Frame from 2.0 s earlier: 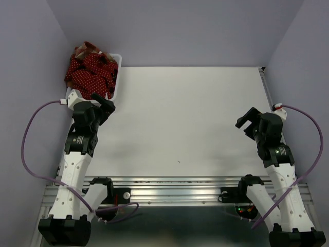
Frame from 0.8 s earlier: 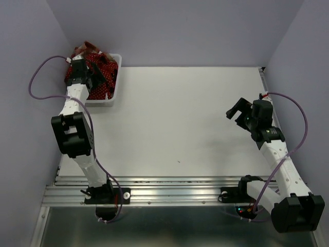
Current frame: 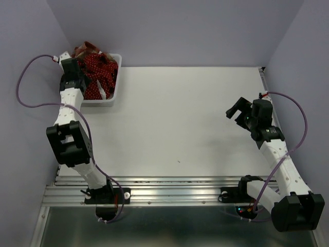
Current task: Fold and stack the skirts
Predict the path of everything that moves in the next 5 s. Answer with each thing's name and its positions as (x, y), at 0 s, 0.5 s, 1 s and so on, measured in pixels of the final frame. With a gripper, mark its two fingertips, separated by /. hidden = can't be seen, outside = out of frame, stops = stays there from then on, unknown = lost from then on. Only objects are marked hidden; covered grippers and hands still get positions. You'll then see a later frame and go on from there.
red polka-dot skirt: (95, 78) (93, 75) (116, 57) (151, 92) (172, 110) (172, 110) (172, 110) (172, 110) (172, 110) (172, 110) (182, 97)
robot's left gripper: (84, 81)/(84, 81) (80, 48)/(80, 48) outside (168, 32)/(168, 32) (158, 78)/(172, 75) (138, 120)/(153, 115) (140, 149)/(153, 143) (151, 147)/(160, 144) (154, 145)/(154, 145) (151, 136)/(151, 136) (123, 70)/(123, 70)
robot's right gripper: (228, 111)/(242, 120) (228, 110)/(243, 119) (230, 108)/(245, 117) (231, 109)/(246, 118) (224, 115)/(239, 121) (207, 115)/(222, 120) (208, 112)/(223, 117) (205, 115)/(218, 120) (208, 115)/(216, 119) (206, 114)/(206, 114) (252, 60)/(252, 60)

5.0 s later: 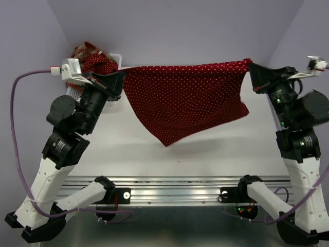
red polka-dot skirt: (182, 97) (185, 100) (173, 79) (177, 100) (177, 112) (173, 122) (171, 125) (172, 122) (171, 119) stops
robot's left gripper: (123, 70)/(123, 70) (125, 58)/(125, 58) (130, 28)/(130, 28) (136, 92)/(136, 92) (138, 126)/(138, 126) (130, 133)/(130, 133) (131, 121)/(131, 121) (135, 100)/(135, 100) (140, 91)/(140, 91) (144, 92)/(144, 92) (145, 93)/(146, 92)
robot's right gripper: (252, 60)/(252, 60) (252, 55)/(252, 55) (229, 37)/(229, 37) (218, 100)/(218, 100) (214, 134)/(214, 134) (216, 141)/(216, 141) (218, 133)/(218, 133) (219, 120)/(219, 120) (217, 115)/(217, 115) (214, 114)/(214, 114) (212, 112)/(214, 114)

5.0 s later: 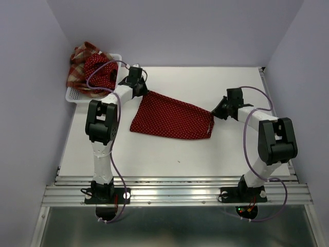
red polka-dot skirt: (171, 117) (171, 117) (171, 117) (171, 117) (175, 119) (175, 119) (175, 119) (175, 119) (176, 118) (183, 119) (187, 120)
robot's left gripper: (145, 93)/(146, 92) (136, 91)/(150, 87) (142, 110)/(156, 105) (142, 120)/(156, 115) (145, 129)/(159, 124) (132, 114)/(146, 107) (132, 120)/(146, 114) (139, 121)/(144, 119) (142, 121)/(145, 119) (146, 123)/(154, 120) (162, 111)/(176, 109)
robot's right gripper: (212, 112)/(214, 114) (208, 96)/(220, 104) (189, 108)/(201, 114) (191, 107)/(204, 113) (191, 105)/(205, 108) (203, 108)/(218, 111) (204, 120)/(219, 124) (204, 120)/(215, 123) (209, 122)/(210, 122) (217, 117)/(219, 117) (220, 112)/(221, 112)

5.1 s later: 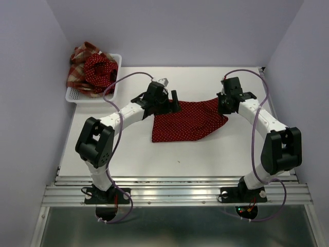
robot's left gripper: (167, 112)/(181, 110) (182, 123)/(195, 122) (188, 129)/(200, 128) (184, 121)/(198, 121) (182, 112)/(191, 110) (189, 110)/(191, 110) (193, 112)/(194, 111) (180, 103)/(182, 103) (191, 128)/(193, 128) (195, 131)/(196, 131) (190, 125)/(191, 125)
robot's right gripper: (220, 112)/(221, 112) (219, 111)/(220, 111) (217, 108)/(218, 108) (211, 103)/(213, 103) (213, 104)/(214, 104) (212, 104)/(213, 104) (212, 103)/(213, 102) (212, 102)/(213, 102) (210, 102)/(212, 102) (207, 103)/(209, 103) (204, 102)/(205, 102)

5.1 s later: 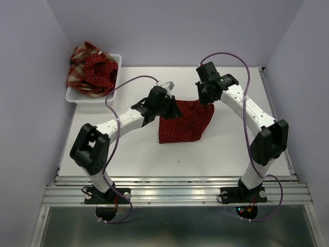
red polka-dot skirt: (185, 120) (183, 121) (180, 121) (177, 121) (176, 121) stops
robot's left gripper: (181, 116)/(182, 116) (153, 124)/(166, 121) (155, 125)/(163, 123) (158, 124)/(163, 123) (160, 124)/(165, 123) (160, 125)/(164, 124) (153, 127)/(160, 125) (142, 124)/(157, 119) (156, 115)/(170, 112) (165, 115)/(178, 113) (163, 127)/(175, 126)
robot's right gripper: (203, 103)/(204, 102) (195, 107)/(196, 107) (186, 108)/(188, 108) (175, 108)/(176, 108) (167, 110)/(168, 110) (166, 113)/(167, 113) (158, 109)/(166, 109) (154, 100)/(170, 99) (169, 105)/(186, 104) stops

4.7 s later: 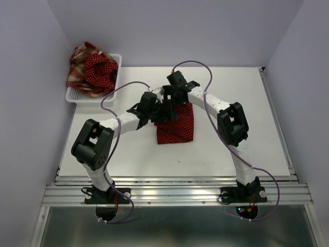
robot's left gripper: (165, 119)/(178, 118) (163, 128)/(175, 127) (163, 109)/(177, 108) (171, 108)/(184, 107) (180, 110)/(190, 109) (161, 101)/(172, 99) (157, 95)/(170, 93) (170, 96)/(184, 95) (156, 103)/(170, 101) (157, 105)/(170, 104) (140, 92)/(155, 87)
robot's right gripper: (168, 104)/(183, 102) (168, 107)/(183, 105) (168, 102)/(184, 101) (178, 114)/(193, 113) (189, 111)/(206, 111) (199, 104)/(216, 107) (194, 107)/(211, 110) (196, 109)/(213, 112) (196, 110)/(213, 112) (194, 111)/(211, 112) (176, 97)/(190, 94)

